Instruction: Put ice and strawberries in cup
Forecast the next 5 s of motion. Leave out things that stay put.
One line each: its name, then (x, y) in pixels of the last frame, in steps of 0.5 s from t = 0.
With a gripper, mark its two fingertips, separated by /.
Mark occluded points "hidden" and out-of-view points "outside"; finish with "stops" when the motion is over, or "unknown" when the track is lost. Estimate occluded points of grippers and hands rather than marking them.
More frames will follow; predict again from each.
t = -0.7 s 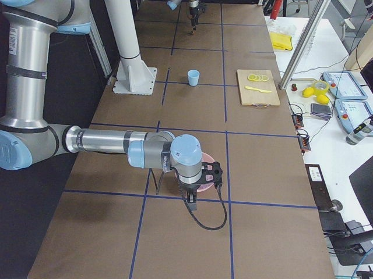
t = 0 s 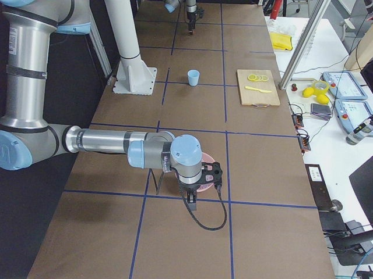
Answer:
small red strawberry: (192, 33) (192, 33) (193, 32) (194, 28) (197, 27) (200, 28) (197, 41) (194, 53) (191, 65) (191, 69) (192, 71)
robot's left gripper: (194, 30)/(192, 35) (194, 32)/(192, 36) (194, 32)/(193, 34) (196, 29)/(195, 31) (197, 25)/(196, 27) (202, 27)/(202, 29) (200, 41)/(200, 43) (197, 55)/(197, 58) (192, 64)/(192, 67) (193, 69)/(193, 72) (194, 69)/(194, 72)

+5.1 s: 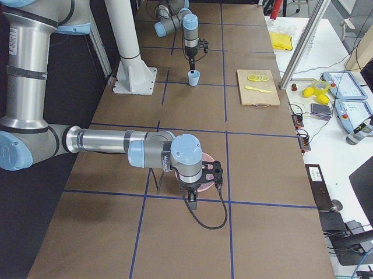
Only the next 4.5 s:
robot's left gripper: (194, 68)/(194, 73) (194, 64)/(195, 72) (202, 49)/(200, 57) (213, 24)/(209, 31) (214, 3)/(210, 9) outside outside stops

